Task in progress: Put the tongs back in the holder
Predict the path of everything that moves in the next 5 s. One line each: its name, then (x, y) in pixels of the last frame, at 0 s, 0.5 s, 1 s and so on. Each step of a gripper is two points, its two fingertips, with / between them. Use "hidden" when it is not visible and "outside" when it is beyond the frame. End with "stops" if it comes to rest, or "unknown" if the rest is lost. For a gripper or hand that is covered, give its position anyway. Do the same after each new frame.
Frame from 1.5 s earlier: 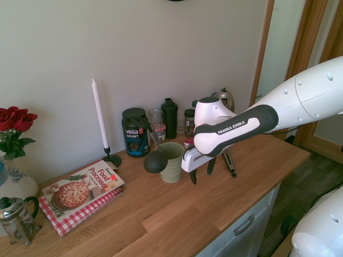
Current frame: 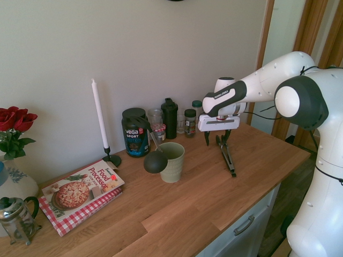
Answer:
metal tongs with black tips: (226, 154) (226, 154) (226, 154) (226, 153) (226, 153) (225, 151) (214, 133) (204, 116) (184, 115) (172, 129) (172, 142)
robot gripper: (208, 146)/(225, 143) (209, 149)/(226, 148) (210, 151)/(226, 149) (212, 150)/(224, 148) (215, 148)/(222, 147) (218, 145)/(220, 145) (209, 125)/(211, 124) (200, 104)/(202, 103) (180, 102)/(183, 101) (167, 117)/(170, 115) (167, 133)/(171, 130)

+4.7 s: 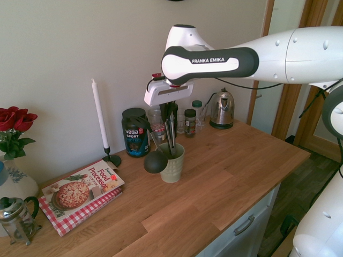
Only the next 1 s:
metal tongs with black tips: (170, 135) (173, 145) (173, 148)
robot gripper: (164, 123)/(167, 121) (169, 137)/(172, 134) (171, 140)/(175, 138)

